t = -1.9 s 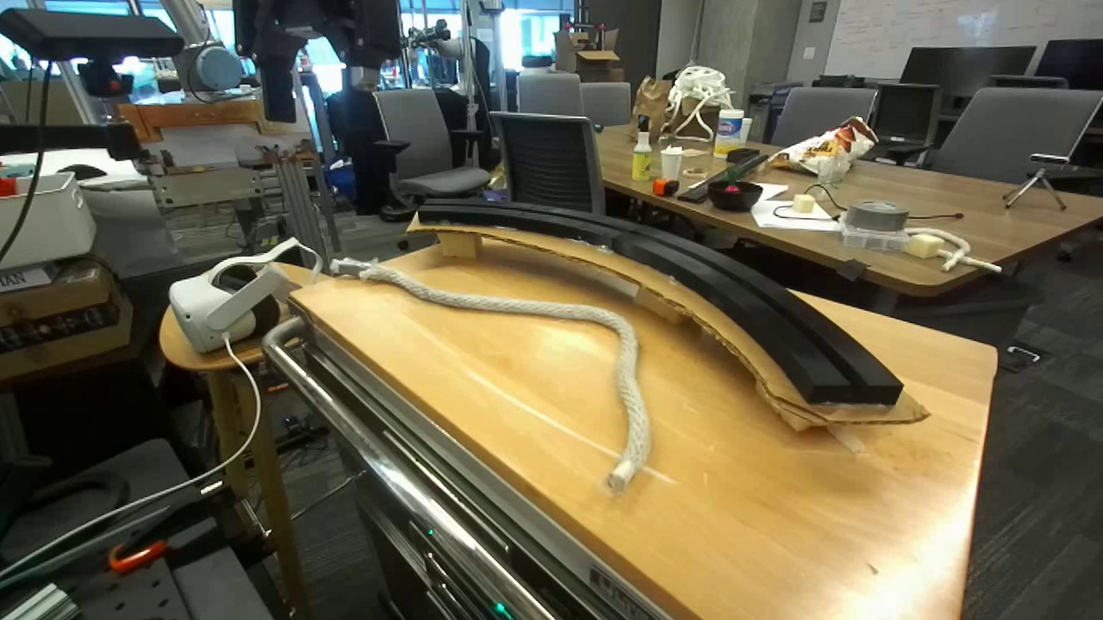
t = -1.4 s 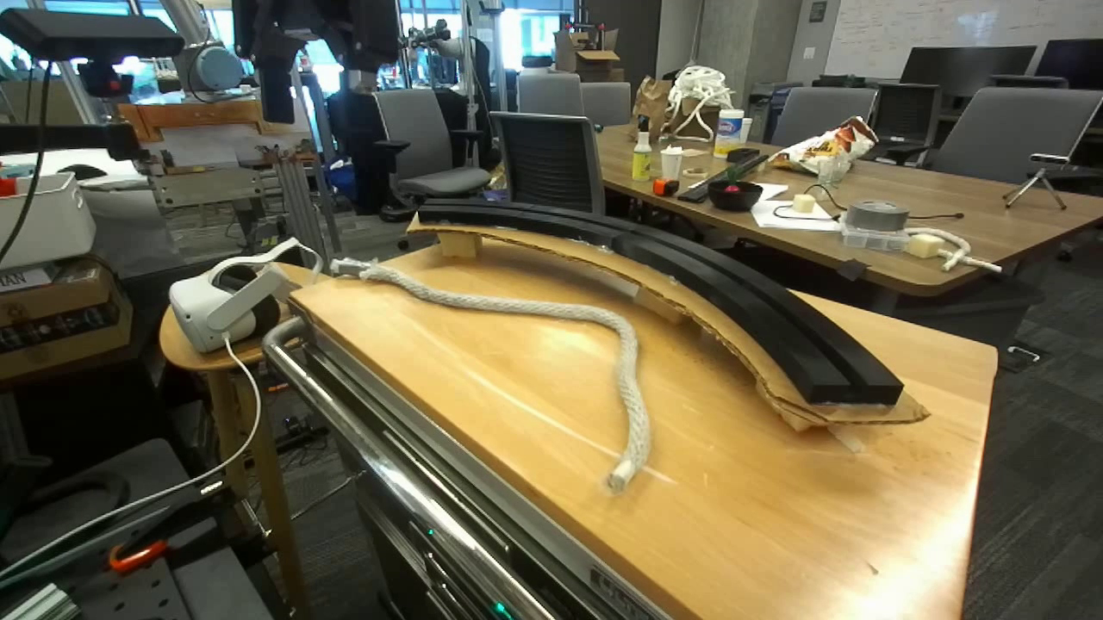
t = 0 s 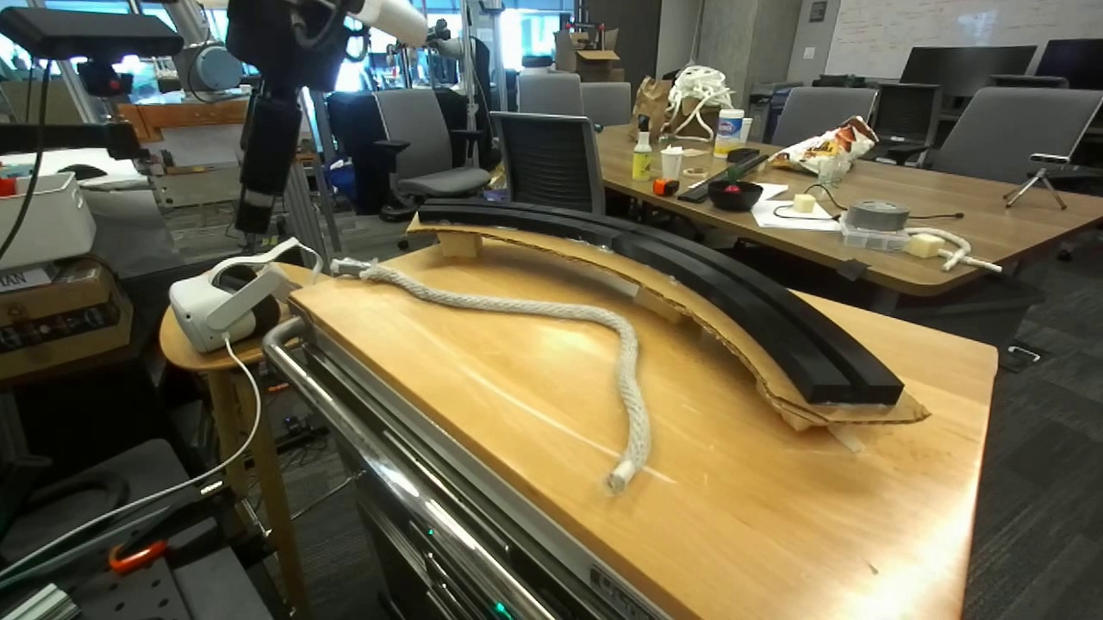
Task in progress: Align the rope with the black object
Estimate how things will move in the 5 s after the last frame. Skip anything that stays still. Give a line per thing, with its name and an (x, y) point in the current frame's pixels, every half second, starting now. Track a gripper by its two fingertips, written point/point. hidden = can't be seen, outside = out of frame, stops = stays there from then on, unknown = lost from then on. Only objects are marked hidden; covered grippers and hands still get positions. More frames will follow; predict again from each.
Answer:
white rope: (545, 313) (545, 313) (545, 313) (545, 313) (545, 313) (545, 313) (545, 312) (545, 310) (548, 288) (552, 266) (555, 247)
gripper: (250, 228)/(255, 191) (233, 232)/(244, 190) (336, 225)/(358, 205) (369, 241)/(394, 228) (365, 261)/(389, 247) (391, 284)/(410, 269) (410, 289)/(417, 282) (418, 286)/(421, 283) (435, 202)/(437, 198) (461, 100)/(462, 97) (495, 137)/(494, 135)

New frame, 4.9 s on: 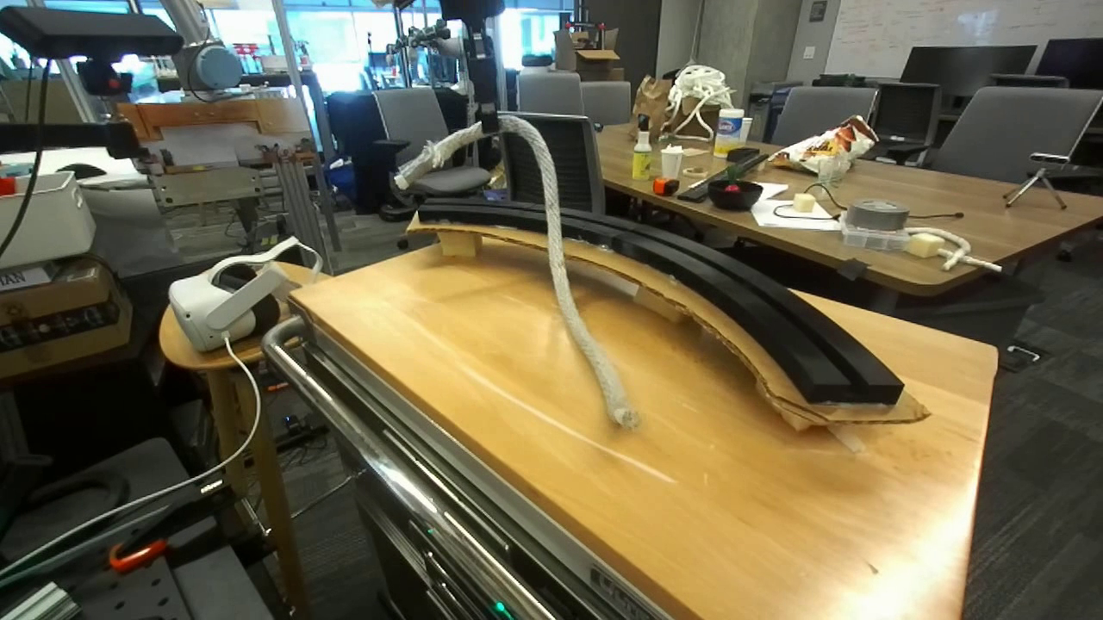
white rope: (555, 246) (554, 252) (553, 258) (556, 270) (560, 282) (569, 293) (567, 289) (569, 295) stops
gripper: (491, 131)/(490, 129) (498, 149)/(497, 147) (493, 160)/(493, 157) (479, 196)/(481, 194) (483, 200)/(485, 199) (488, 193)/(489, 192) (497, 186)/(499, 185) (517, 195)/(519, 193) (508, 206)/(510, 204) stops

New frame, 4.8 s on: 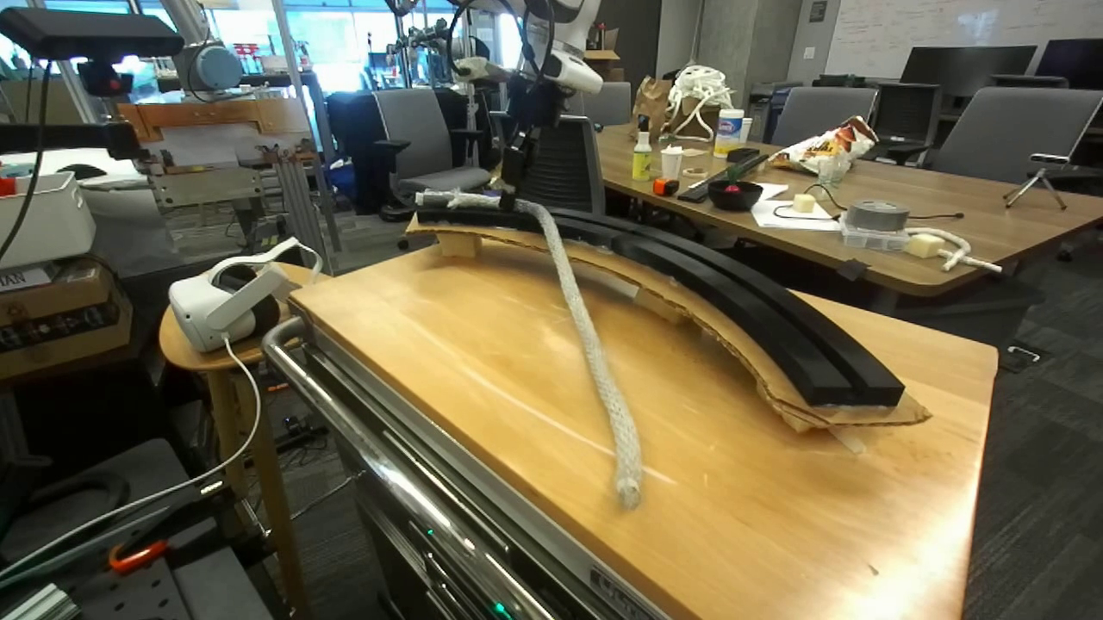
gripper: (505, 209)/(507, 208) (503, 208)/(504, 207) (496, 173)/(503, 168) (459, 74)/(489, 69) (461, 86)/(496, 81) (526, 117)/(579, 109) (518, 158)/(592, 151) (506, 196)/(587, 189) (473, 330)/(575, 321) (465, 340)/(569, 330) (464, 343)/(568, 335)

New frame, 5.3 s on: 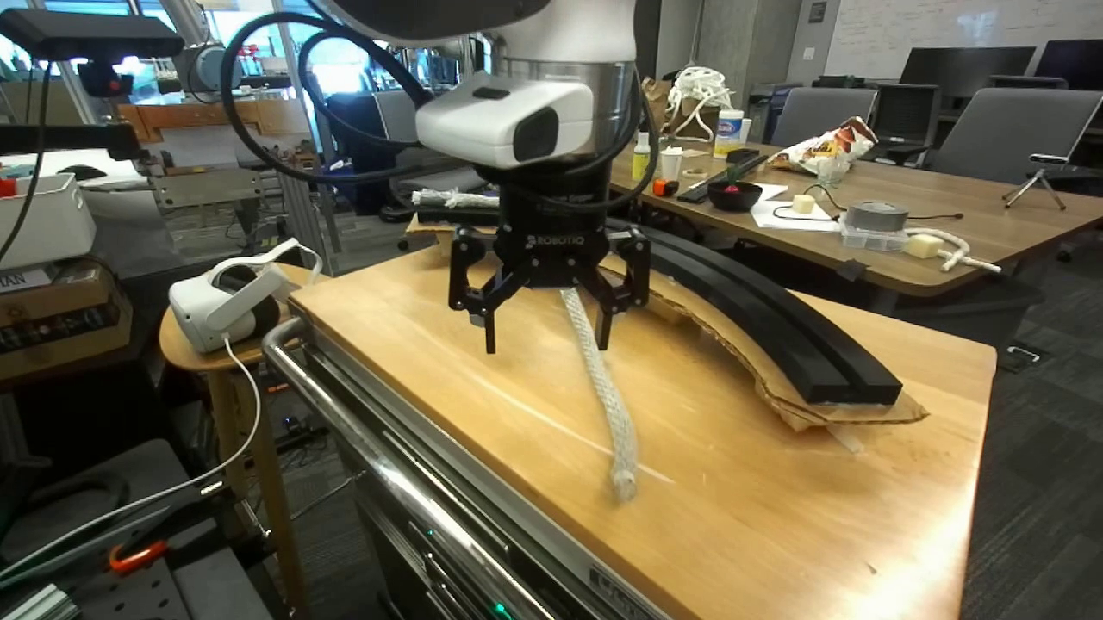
white rope: (570, 300) (570, 300) (571, 300) (573, 298) (571, 286) (573, 272) (580, 255) (594, 240) (611, 229) (619, 218) (618, 217)
gripper: (491, 347)/(593, 345) (567, 396)/(668, 402) (608, 420)/(679, 427) (627, 421)/(641, 423) (641, 360)/(653, 361) (676, 230)/(688, 228) (676, 186)/(687, 183) (743, 113)/(755, 107) (744, 127)/(755, 120) (748, 105)/(757, 98) (740, 96)/(749, 89)

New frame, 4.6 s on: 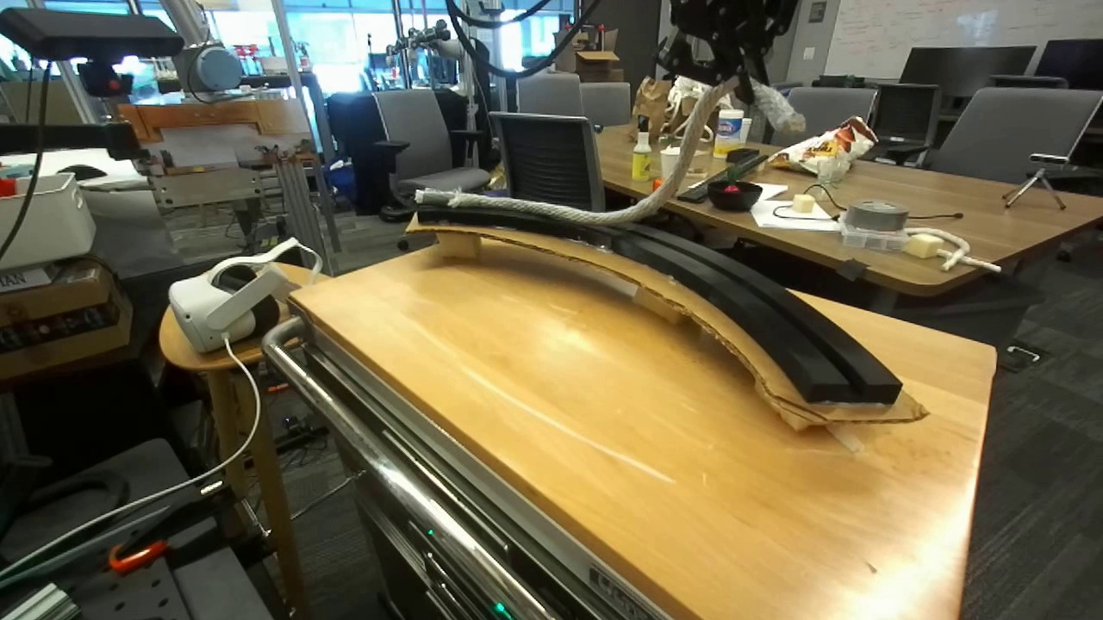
white rope: (620, 215) (617, 217) (617, 208) (625, 216) (639, 223) (641, 226) (638, 228) (632, 225) (627, 221) (631, 223) (637, 226)
gripper: (748, 99)/(758, 91) (739, 95)/(748, 88) (750, 64)/(759, 56) (759, 104)/(768, 97) (783, 155)/(792, 149) (834, 191)/(845, 185) (803, 194)/(814, 189) (785, 144)/(796, 140) (765, 145)/(775, 142) (789, 169)/(800, 165) (796, 201)/(806, 197)

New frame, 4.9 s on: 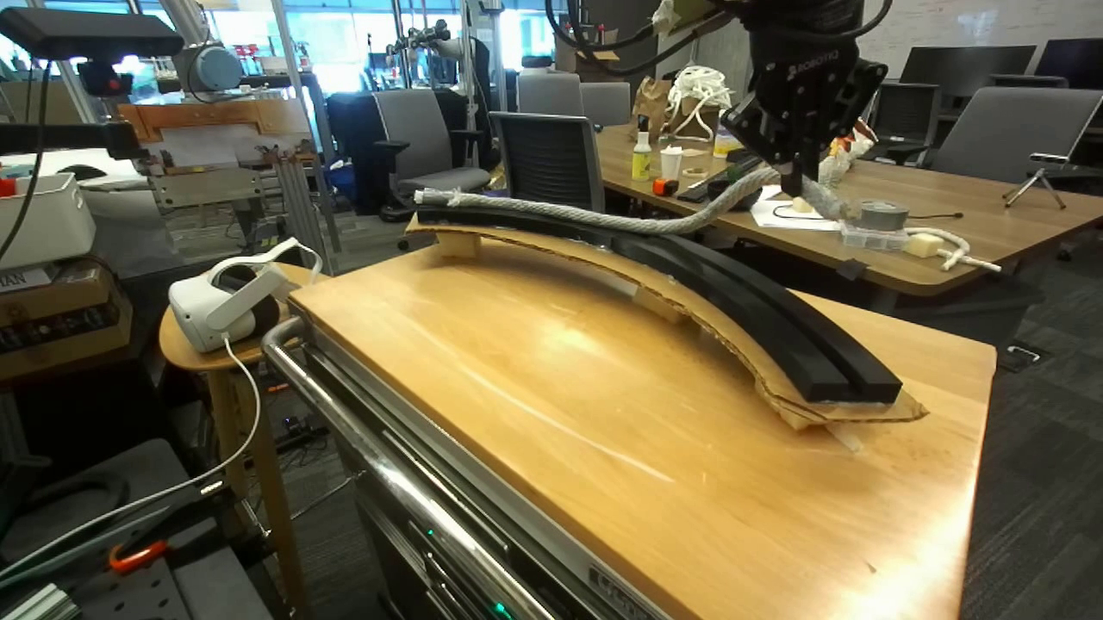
gripper: (794, 194)/(804, 190) (793, 226)/(803, 222) (770, 257)/(780, 254) (749, 265)/(758, 262) (760, 281)/(769, 278) (753, 309)/(763, 307) (751, 309)/(762, 307) (753, 305)/(763, 303) (756, 306)/(766, 304) (770, 308)/(780, 306) (761, 316)/(796, 311)

